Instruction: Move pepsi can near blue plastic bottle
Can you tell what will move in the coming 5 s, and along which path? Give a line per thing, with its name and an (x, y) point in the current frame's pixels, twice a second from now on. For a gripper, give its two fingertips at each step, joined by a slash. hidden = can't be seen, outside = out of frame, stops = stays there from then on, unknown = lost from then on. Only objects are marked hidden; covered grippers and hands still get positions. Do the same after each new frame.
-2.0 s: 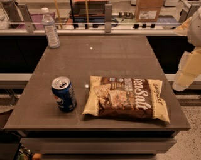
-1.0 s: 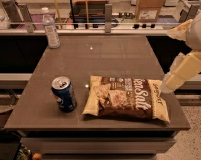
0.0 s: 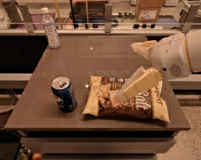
robot gripper: (120, 97)/(132, 46) (111, 97)/(124, 47) (108, 98)/(121, 47) (100, 102)/(112, 50) (94, 105)/(104, 53) (84, 106)/(96, 57) (75, 108)/(89, 60) (66, 110)/(80, 63) (59, 110)/(74, 64) (54, 99)/(64, 71) (52, 94)/(59, 74)

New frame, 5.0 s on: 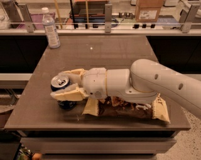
blue Pepsi can: (63, 92) (63, 91) (62, 85) (63, 67) (65, 48) (69, 40) (73, 35) (72, 34) (70, 31) (68, 30) (67, 30)
robot gripper: (52, 94)/(59, 74) (51, 92)/(58, 73) (50, 87)/(57, 67) (51, 67)/(59, 49) (53, 47)/(61, 30) (58, 38)/(66, 23) (62, 32)/(71, 19) (61, 31)/(70, 18) (59, 28)/(68, 15) (57, 26)/(67, 14) (57, 26)/(66, 16)

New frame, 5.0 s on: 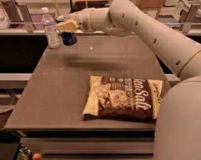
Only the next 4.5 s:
blue Pepsi can: (67, 30) (67, 30) (67, 30) (67, 31) (68, 33) (68, 35) (68, 38) (67, 40) (67, 40) (66, 40)
robot gripper: (57, 26)/(66, 16) (57, 26)/(67, 16) (57, 27)/(67, 16) (58, 28)/(67, 17) (58, 30)/(67, 20) (59, 32)/(68, 23) (60, 35)/(68, 26) (59, 36)/(67, 27) (58, 37)/(67, 28) (57, 37)/(66, 28)

